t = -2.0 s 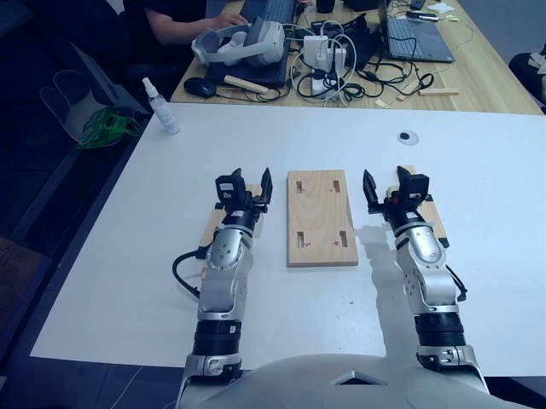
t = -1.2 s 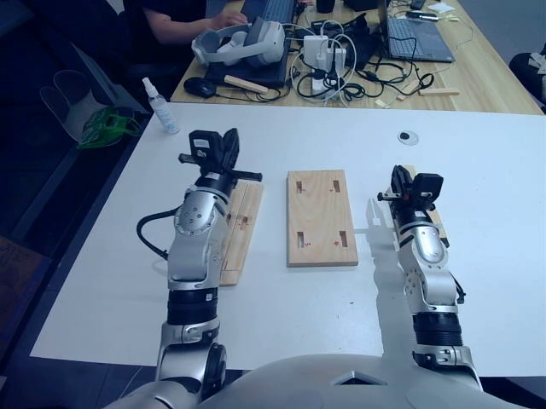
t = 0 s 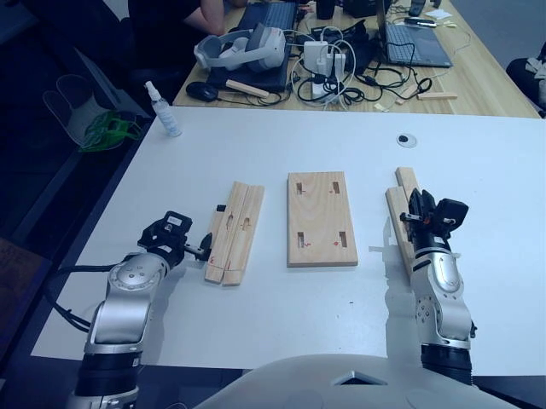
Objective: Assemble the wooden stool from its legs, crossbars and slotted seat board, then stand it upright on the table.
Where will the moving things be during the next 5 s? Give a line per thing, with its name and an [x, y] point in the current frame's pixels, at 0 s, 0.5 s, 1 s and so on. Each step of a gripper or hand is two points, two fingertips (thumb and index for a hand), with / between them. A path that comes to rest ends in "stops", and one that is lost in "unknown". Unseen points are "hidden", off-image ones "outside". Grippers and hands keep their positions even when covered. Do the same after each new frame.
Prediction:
wooden crossbar with black ends: [212, 232] [215, 231] [199, 222] [198, 222] [199, 222] [209, 217] [255, 105] [306, 159] [307, 158] [347, 154] [388, 167]
left gripper: [157, 227]/[211, 233] [160, 225]/[214, 232] [142, 216]/[195, 222] [161, 221]/[208, 230] [184, 227]/[213, 232] [196, 226]/[213, 228] [237, 124]/[253, 132] [291, 163]/[304, 176] [290, 164]/[302, 180] [236, 115]/[268, 134] [212, 105]/[256, 123]
right gripper: [415, 188]/[424, 189] [415, 188]/[424, 189] [415, 187]/[425, 188] [415, 186]/[424, 186] [415, 183]/[424, 184] [412, 175]/[422, 176] [327, 139]/[346, 137] [311, 118]/[339, 115] [320, 122]/[336, 117] [362, 120]/[377, 117] [401, 138]/[413, 136]

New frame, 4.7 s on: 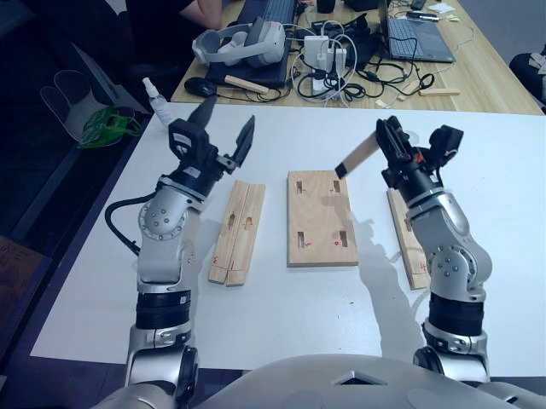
wooden crossbar with black ends: [363, 152] [405, 177] [430, 190] [419, 183] [401, 175] [395, 170] [398, 166] stops
wooden leg marked 2: [417, 210] [417, 210] [417, 210] [408, 206] [393, 198] [387, 194] stops
wooden leg marked 4: [408, 236] [408, 236] [405, 236] [397, 235] [385, 233] stops
left gripper: [215, 95]/[254, 116] [210, 111]/[257, 128] [209, 118]/[261, 133] [213, 114]/[265, 130] [215, 111]/[267, 128] [217, 112]/[268, 129] [219, 116]/[269, 133] [222, 121]/[271, 136] [222, 128]/[271, 142] [220, 131]/[269, 144] [218, 130]/[267, 143]
right gripper: [379, 119]/[393, 117] [415, 151]/[427, 148] [438, 168]/[449, 165] [429, 160]/[439, 157] [408, 150]/[418, 146] [405, 135]/[419, 132] [414, 98]/[435, 99] [409, 87]/[429, 89] [389, 138]/[409, 138] [384, 177]/[404, 176] [389, 210]/[408, 210]

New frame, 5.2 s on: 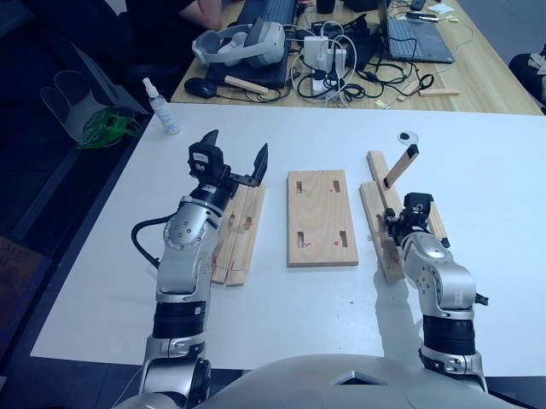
wooden crossbar with black ends: [401, 166] [403, 167] [404, 167] [404, 167] [403, 165] [378, 151] [346, 134] [328, 133] [328, 131] [328, 133] [308, 122]
wooden leg marked 2: [387, 193] [389, 193] [390, 193] [390, 193] [391, 192] [359, 174] [319, 152] [299, 147] [298, 145] [292, 139] [266, 123]
left gripper: [218, 130]/[267, 143] [218, 130]/[267, 143] [218, 130]/[268, 143] [220, 128]/[269, 142] [215, 120]/[266, 134] [233, 109]/[273, 114] [257, 97]/[285, 92] [272, 106]/[291, 100] [271, 104]/[283, 97] [265, 101]/[276, 95] [239, 89]/[250, 80]
right gripper: [389, 209]/[408, 210] [386, 210]/[416, 210] [384, 208]/[419, 208] [384, 204]/[417, 204] [385, 204]/[407, 204] [361, 196]/[380, 189] [330, 186]/[351, 172] [317, 185]/[336, 166] [317, 182]/[335, 164] [318, 181]/[336, 159] [332, 215]/[341, 201]

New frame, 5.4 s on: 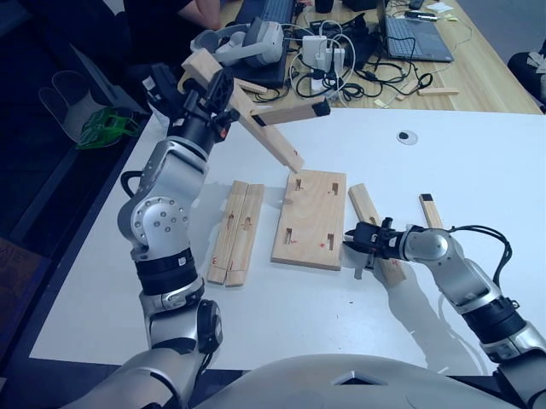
slotted wooden seat board: [311, 219] [305, 218] [305, 218] [305, 218] [305, 218] [305, 218] [309, 219] [307, 217] [305, 215] [302, 210] [306, 189]
wooden crossbar with black ends: [291, 112] [283, 165] [285, 182] [280, 177] [273, 170] [277, 179] [282, 176] [288, 177] [294, 177] [296, 186] [308, 168]
wooden leg marked 2: [245, 111] [240, 154] [244, 170] [239, 165] [232, 161] [238, 174] [245, 180] [249, 176] [253, 173] [253, 174] [268, 153]
wooden leg marked 4: [377, 233] [384, 232] [389, 231] [393, 229] [398, 226] [398, 226] [398, 226] [395, 223] stops
small spray bottle: [162, 108] [162, 108] [162, 108] hidden hidden [162, 108] [162, 108] [162, 108] [162, 108] [162, 108] [190, 13]
left gripper: [218, 78]/[229, 69] [226, 119]/[236, 112] [232, 136]/[242, 130] [227, 131]/[237, 125] [220, 125]/[231, 119] [226, 137]/[236, 131] [228, 142]/[238, 135] [235, 137]/[245, 131] [241, 131]/[252, 126] [244, 135]/[254, 132] [256, 115]/[270, 112]
right gripper: [343, 241]/[346, 233] [355, 227]/[359, 224] [370, 219]/[375, 217] [373, 218]/[378, 216] [376, 219]/[381, 216] [376, 219]/[381, 216] [376, 217]/[381, 215] [373, 214]/[378, 212] [370, 211]/[375, 209] [368, 209]/[372, 206] [367, 203]/[371, 200]
human hand on the left: outside outside outside outside outside outside outside outside outside [180, 85]/[159, 93] [193, 9]/[185, 19]

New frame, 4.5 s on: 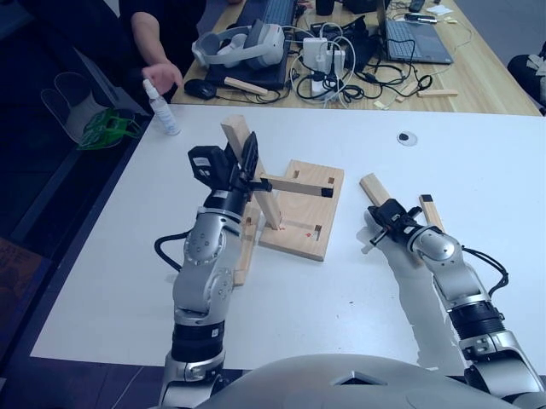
slotted wooden seat board: [302, 210] [306, 189] stops
wooden crossbar with black ends: [296, 186] [308, 168] [308, 178] [307, 183] stops
wooden leg marked 2: [253, 174] [268, 153] [267, 163] [265, 168] [263, 169] stops
small spray bottle: [162, 108] [190, 13] hidden hidden hidden hidden hidden hidden hidden hidden hidden
left gripper: [244, 135]/[254, 132] [256, 115]/[270, 112] [255, 132]/[270, 131] [230, 161]/[255, 162] [191, 199]/[230, 202] [163, 228]/[213, 235] [186, 224]/[226, 236] [204, 226]/[237, 243] [218, 236]/[247, 258] [235, 244]/[261, 267] [234, 239]/[263, 263]
right gripper: [368, 209]/[372, 206] [367, 203]/[371, 200] [366, 202]/[370, 200] [371, 200]/[375, 197] [380, 196]/[385, 194] [392, 191]/[397, 190] [412, 184]/[417, 183] [423, 180]/[428, 179] [421, 179]/[426, 178] stops
human hand on the left: [180, 85]/[159, 93] [193, 9]/[185, 19] outside outside outside outside outside outside outside outside outside

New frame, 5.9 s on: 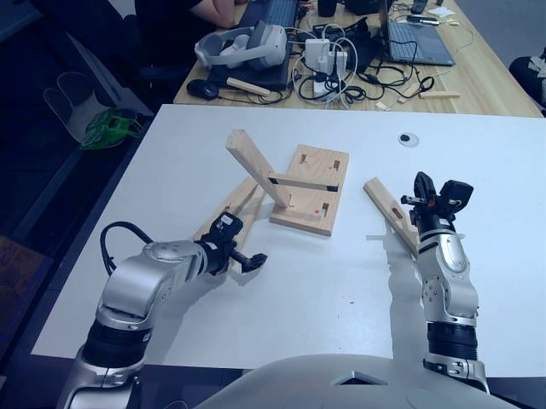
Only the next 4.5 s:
wooden leg marked 1: [244, 231] [243, 232] [241, 231] hidden hidden hidden [298, 7] [323, 9] [328, 9] hidden
left gripper: [233, 232]/[266, 256] [226, 234]/[258, 252] [225, 234]/[249, 244] outside outside outside [268, 0]/[283, 0] [292, 1]/[305, 0] [297, 2]/[311, 0] outside
right gripper: [418, 173]/[423, 172] [418, 174]/[423, 173] [423, 173]/[428, 173] outside outside outside [409, 0]/[422, 0] outside outside outside

